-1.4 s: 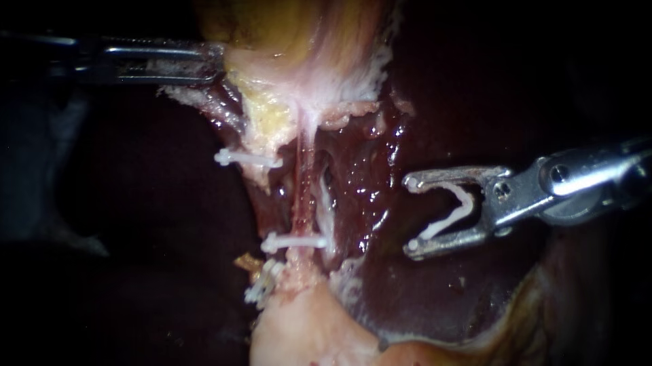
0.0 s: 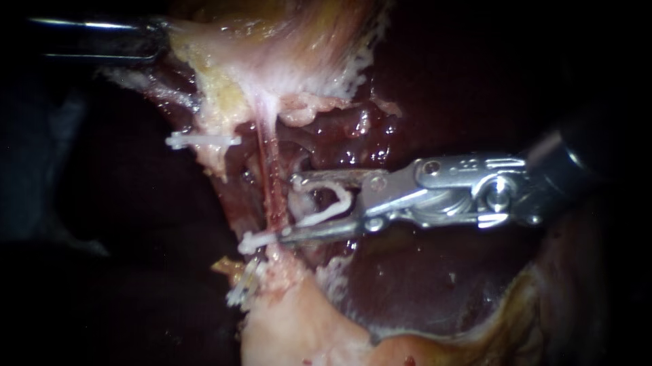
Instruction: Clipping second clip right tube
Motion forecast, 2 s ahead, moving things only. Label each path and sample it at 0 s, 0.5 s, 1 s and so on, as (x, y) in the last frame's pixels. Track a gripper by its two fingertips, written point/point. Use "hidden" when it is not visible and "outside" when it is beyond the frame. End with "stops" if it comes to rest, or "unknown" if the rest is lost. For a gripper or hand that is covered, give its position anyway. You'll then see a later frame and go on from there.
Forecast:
white surgical clip: (320, 206) (285, 217) (269, 227) (257, 258) (252, 265)
right gripper: (292, 178)/(279, 237) (267, 191)/(243, 249) (240, 205)/(228, 262) (218, 237)/(213, 295) (212, 254)/(212, 293)

